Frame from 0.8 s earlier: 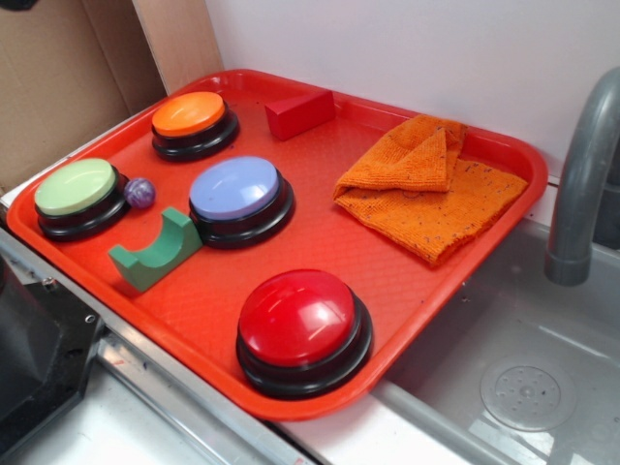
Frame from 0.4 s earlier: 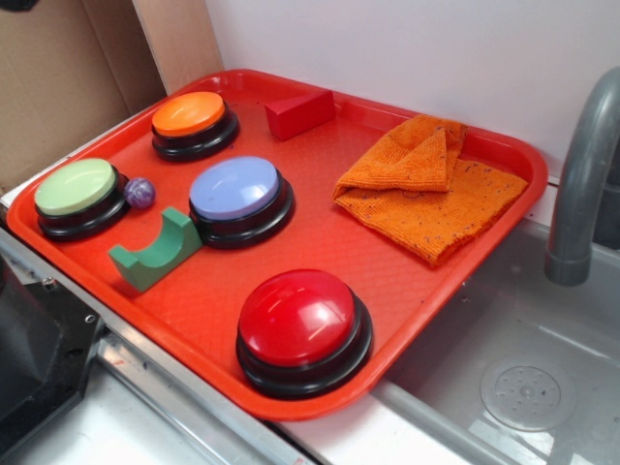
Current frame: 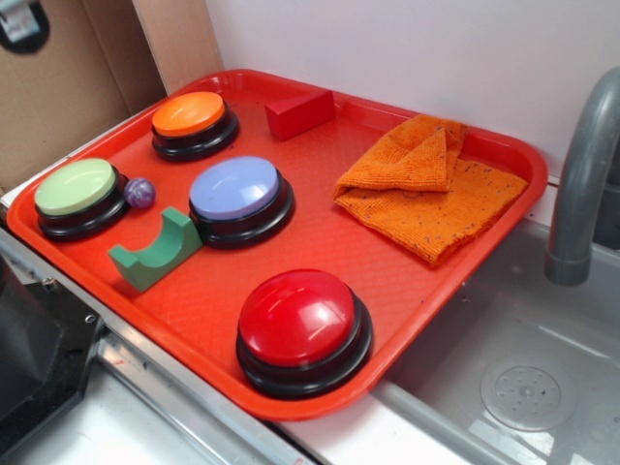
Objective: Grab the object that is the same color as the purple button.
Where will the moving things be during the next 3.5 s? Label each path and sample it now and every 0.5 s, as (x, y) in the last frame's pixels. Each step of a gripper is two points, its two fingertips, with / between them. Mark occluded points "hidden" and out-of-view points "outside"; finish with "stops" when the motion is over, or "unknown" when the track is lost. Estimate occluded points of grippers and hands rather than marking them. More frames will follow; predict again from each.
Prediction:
purple marbled ball: (139, 193) (139, 193) (139, 193) (139, 193) (140, 193) (141, 194) hidden (108, 141)
robot's right gripper: (12, 13)/(45, 38) (47, 48)/(56, 87) (89, 91)/(85, 133) (120, 127)/(116, 174) (148, 156)/(144, 202) (157, 178)/(154, 213) (144, 171)/(144, 197) (119, 137)/(136, 151)

